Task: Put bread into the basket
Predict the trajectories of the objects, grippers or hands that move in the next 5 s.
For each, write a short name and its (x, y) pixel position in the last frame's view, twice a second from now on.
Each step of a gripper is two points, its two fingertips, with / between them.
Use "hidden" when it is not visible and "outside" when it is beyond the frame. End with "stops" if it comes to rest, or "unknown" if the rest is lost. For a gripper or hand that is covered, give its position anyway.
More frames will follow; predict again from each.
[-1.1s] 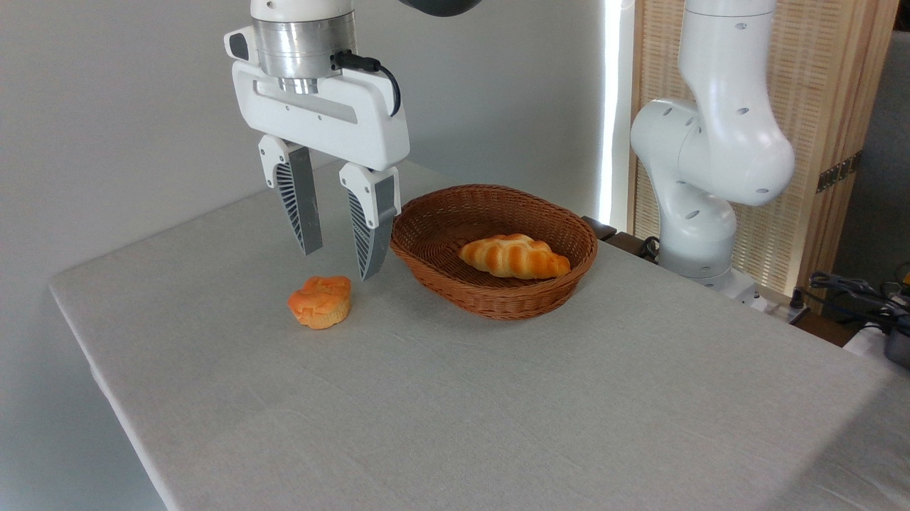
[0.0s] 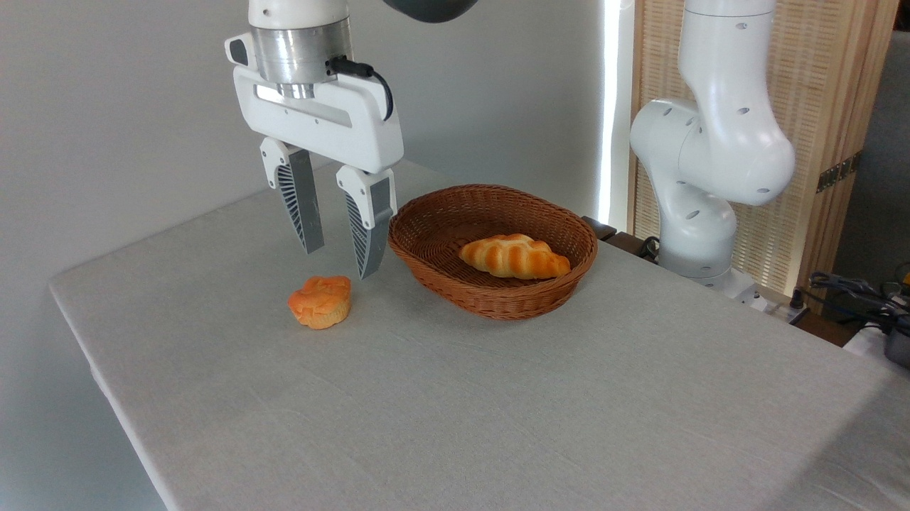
round orange bread bun: (321, 302) (321, 302) (321, 302) (321, 302) (321, 302) (322, 302) (324, 302) (323, 300) (322, 296) (320, 291) (341, 271)
robot gripper: (310, 253)/(363, 278) (305, 256)/(350, 284) (299, 260)/(338, 290) (299, 265)/(334, 296) (302, 273)/(336, 302) (304, 277)/(336, 305) (305, 280)/(337, 307) (309, 284)/(337, 309) (311, 281)/(335, 303) (312, 279)/(333, 297) (335, 260)/(354, 276)

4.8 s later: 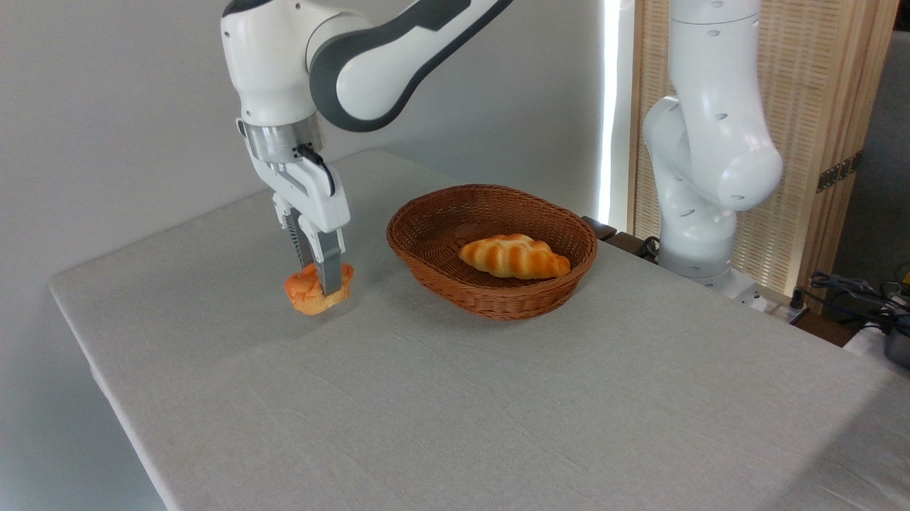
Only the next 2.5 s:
round orange bread bun: (318, 288) (375, 246) (425, 217) (448, 210) (446, 229) (448, 246)
robot gripper: (313, 277)/(331, 294) (367, 234)/(387, 250) (416, 206)/(437, 221) (441, 203)/(461, 217) (437, 201)/(462, 219) (381, 210)/(414, 235)

